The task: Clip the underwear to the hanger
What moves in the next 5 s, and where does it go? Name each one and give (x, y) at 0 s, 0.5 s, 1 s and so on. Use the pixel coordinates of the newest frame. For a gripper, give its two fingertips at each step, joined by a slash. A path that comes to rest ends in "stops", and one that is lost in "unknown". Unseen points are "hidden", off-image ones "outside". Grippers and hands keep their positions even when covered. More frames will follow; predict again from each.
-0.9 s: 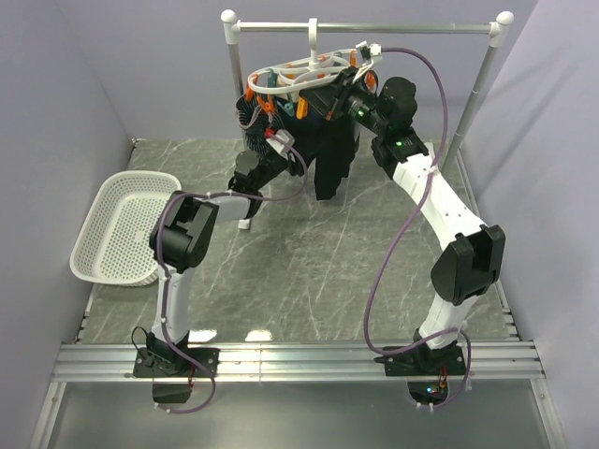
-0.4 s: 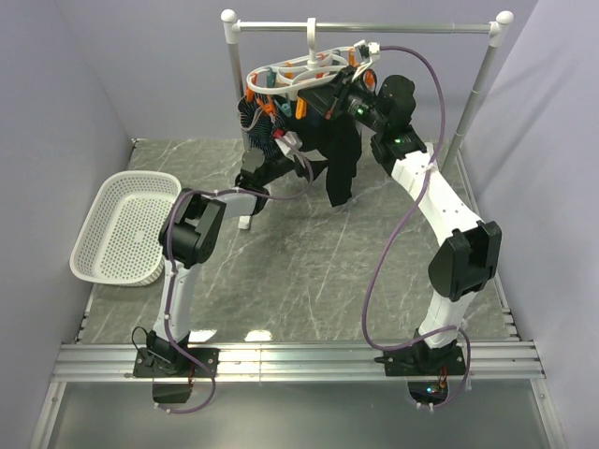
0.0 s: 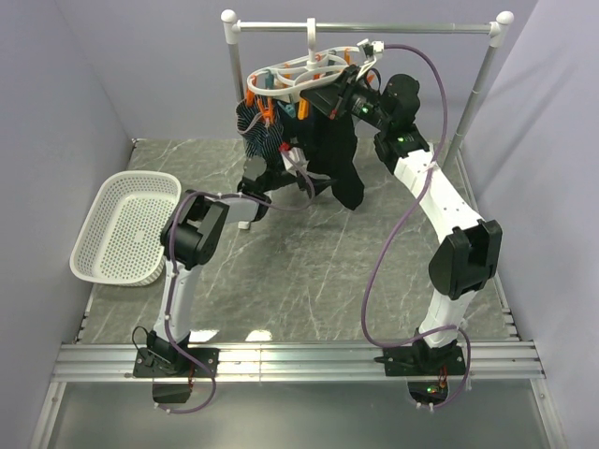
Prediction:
black underwear: (331, 146) (327, 144) (325, 146) (322, 144) (319, 141) (317, 138) (318, 137) (319, 137) (321, 137) (324, 135) (319, 137)
white oval clip hanger: (308, 72) (308, 72) (309, 70) (310, 69) (311, 70) (312, 70) (315, 70) stops
dark striped underwear: (261, 132) (260, 134) (270, 144) (274, 146) (275, 143) (277, 140) (279, 138) (281, 137) (280, 135) (278, 133) (275, 137)
robot's left gripper: (327, 155)/(336, 180) (325, 167)/(326, 167) (323, 148)/(323, 148) (318, 144)/(318, 144) (311, 126)/(311, 126) (311, 121)/(311, 121) stops

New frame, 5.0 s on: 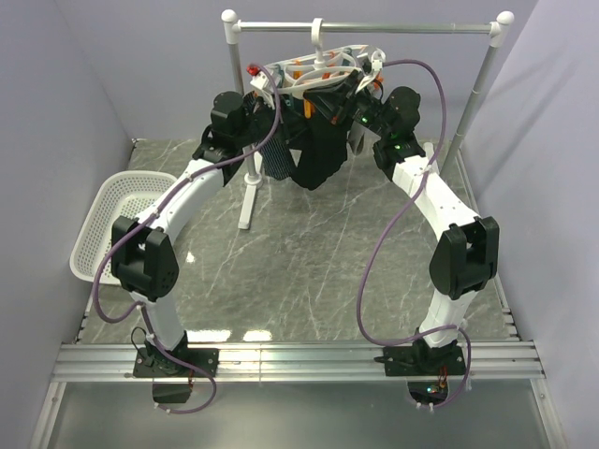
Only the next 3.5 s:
black underwear: (319, 138) (317, 136) (316, 135) (315, 135) (314, 133) (309, 132) (312, 128) (314, 126)
robot's left gripper: (311, 121)/(311, 121) (309, 121)/(309, 121) (308, 117)/(308, 117) (307, 115)/(307, 115) (305, 108)/(305, 108) (298, 110)/(304, 114) (288, 116)/(308, 130) (268, 144)/(290, 158)
robot's right gripper: (304, 93)/(305, 92) (303, 95)/(304, 94) (302, 95)/(303, 94) (299, 103)/(304, 94) (295, 115)/(308, 98) (300, 109)/(314, 90) (303, 105)/(316, 87) (356, 102)/(378, 82)

